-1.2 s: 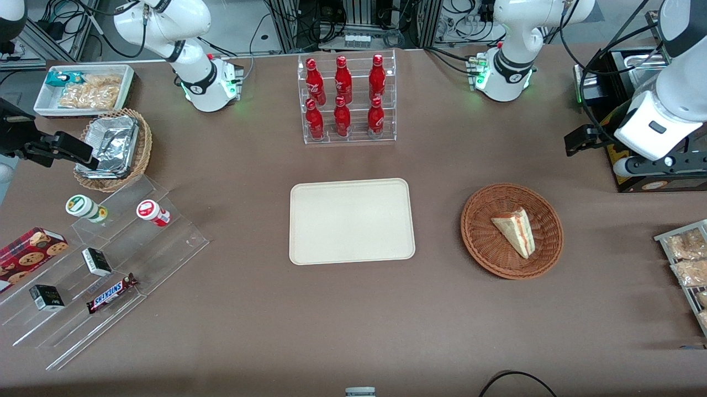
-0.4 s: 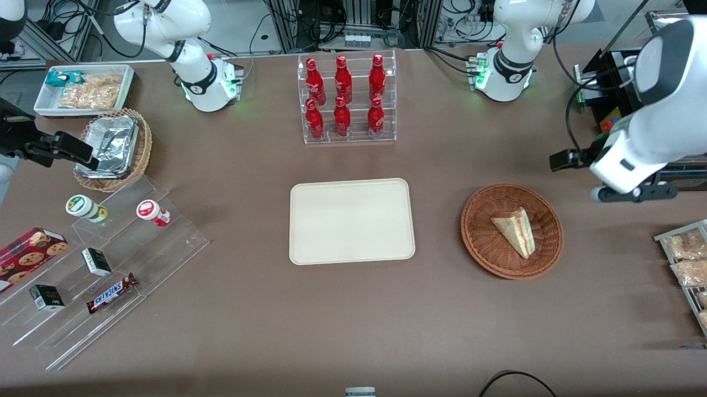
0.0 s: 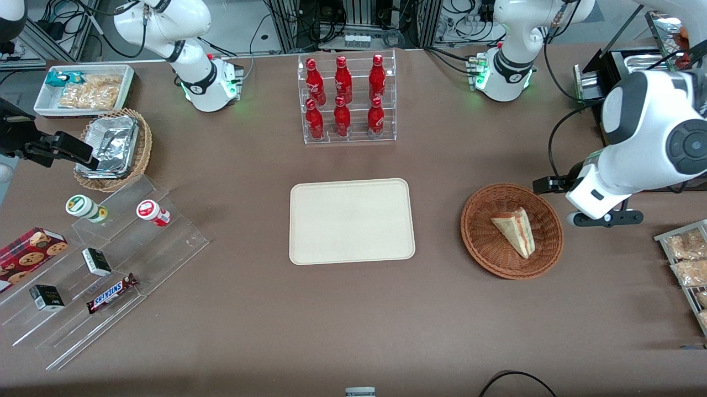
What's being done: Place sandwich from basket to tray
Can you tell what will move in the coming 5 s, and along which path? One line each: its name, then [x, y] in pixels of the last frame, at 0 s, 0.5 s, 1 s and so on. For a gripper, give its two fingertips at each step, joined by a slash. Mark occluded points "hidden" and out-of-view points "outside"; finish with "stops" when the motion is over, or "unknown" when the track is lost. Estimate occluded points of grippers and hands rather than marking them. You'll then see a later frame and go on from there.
triangular sandwich: [516, 232] [516, 232] [516, 232] [516, 232] [516, 232] [517, 232] [522, 231] [485, 229] [435, 230] [387, 230] [358, 226]
gripper: [538, 191]/[576, 188] [524, 206]/[558, 204] [517, 219]/[545, 207] [517, 227]/[537, 207] [508, 227]/[528, 208] [510, 228]/[521, 217] [521, 223]/[525, 219] [496, 212]/[500, 209] [432, 217]/[437, 216] [386, 217]/[391, 216] [354, 211]/[359, 210]

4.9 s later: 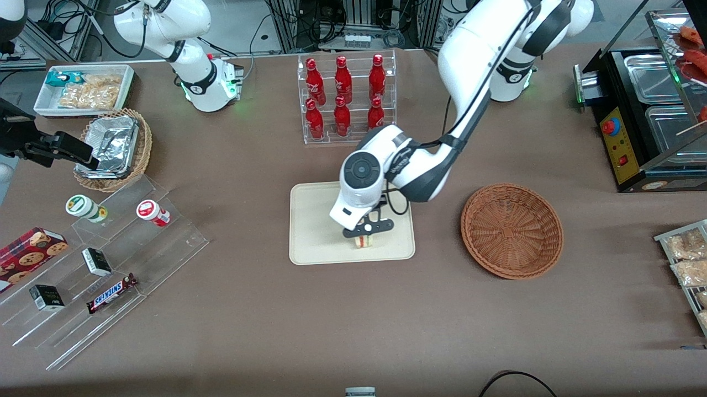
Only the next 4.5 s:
gripper: [359, 212]/[364, 211] [349, 211]/[354, 210] [342, 214]/[357, 210] [330, 216]/[360, 208] [356, 217]/[388, 208] [408, 220]/[442, 212] [471, 215]/[508, 211] [518, 187]/[557, 188] [565, 159]/[609, 163] unknown

